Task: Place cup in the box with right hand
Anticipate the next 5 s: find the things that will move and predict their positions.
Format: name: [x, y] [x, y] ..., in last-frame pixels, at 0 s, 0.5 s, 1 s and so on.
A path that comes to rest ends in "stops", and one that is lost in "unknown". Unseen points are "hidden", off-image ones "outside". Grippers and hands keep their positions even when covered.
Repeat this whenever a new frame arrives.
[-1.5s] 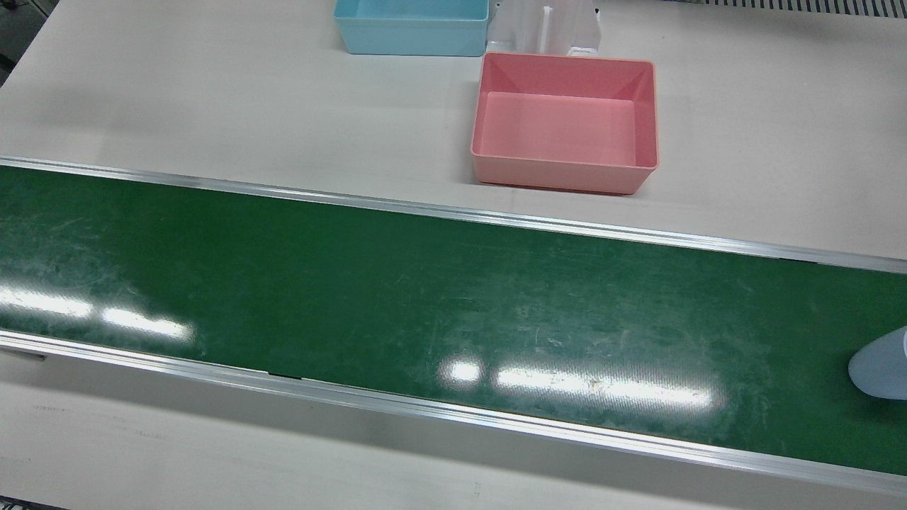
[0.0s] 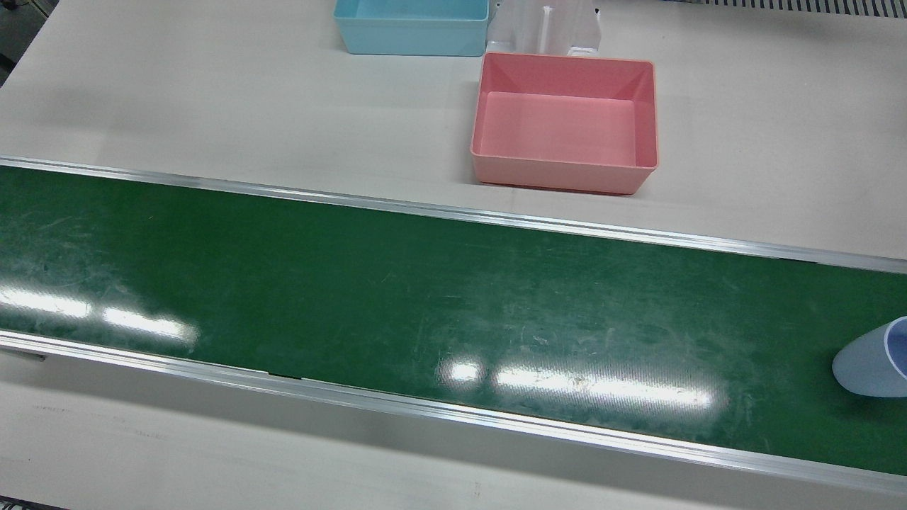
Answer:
light blue plastic cup: [900, 356] [894, 355] [888, 354] [883, 354] [877, 353] [871, 352] [866, 351] [860, 351] [855, 350] [849, 350] [844, 349]

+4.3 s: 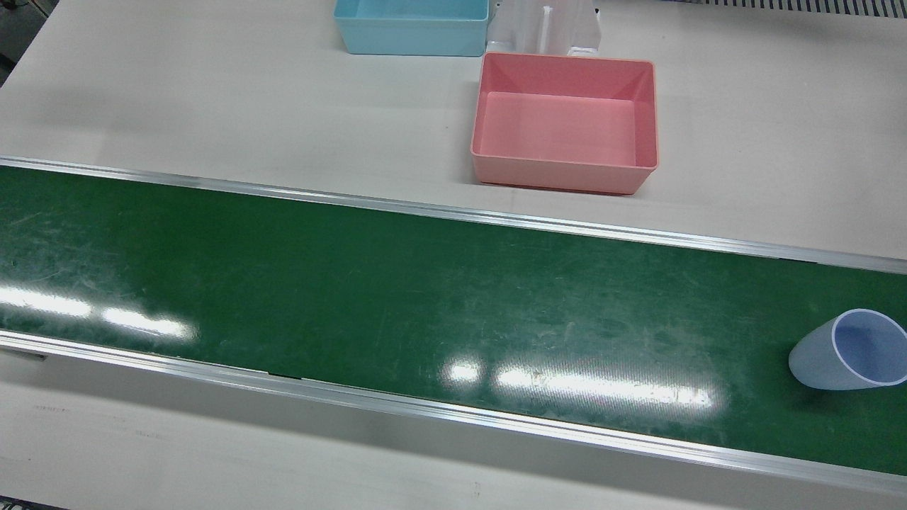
light blue plastic cup: [852, 350] [847, 349] [841, 348] [834, 348] [828, 346] [822, 345] [817, 344] [811, 343] [806, 343] [800, 342] [795, 342]

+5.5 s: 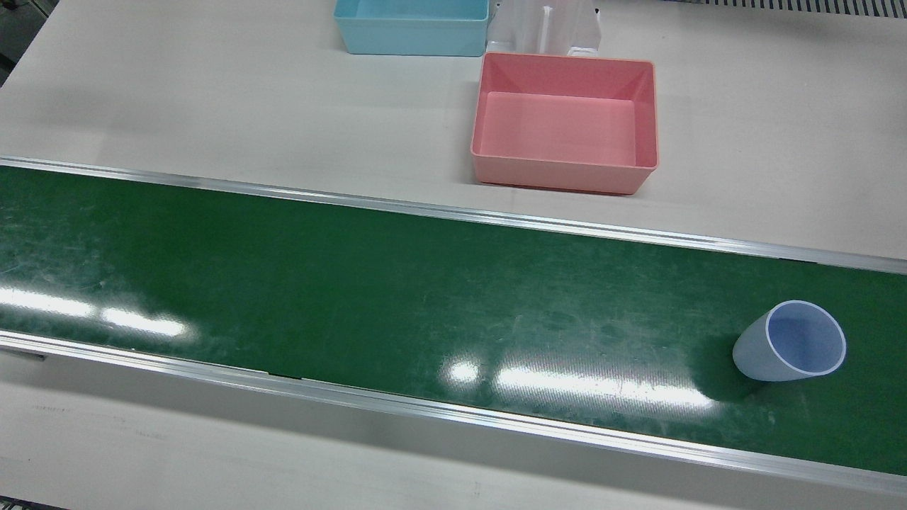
light blue plastic cup: [789, 341] [784, 340] [779, 339] [774, 339] [768, 338] [763, 338] [758, 337] [753, 336] [747, 336] [741, 334] [736, 334]

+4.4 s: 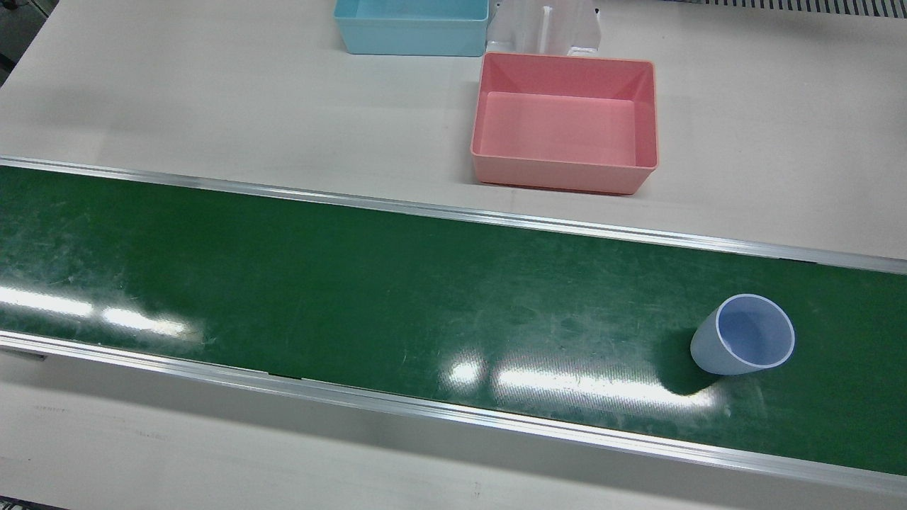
light blue plastic cup: [743, 334] [737, 334] [732, 333] [727, 332] [722, 331] [716, 330] [710, 329] [705, 329] [700, 328] [694, 328] [690, 327]

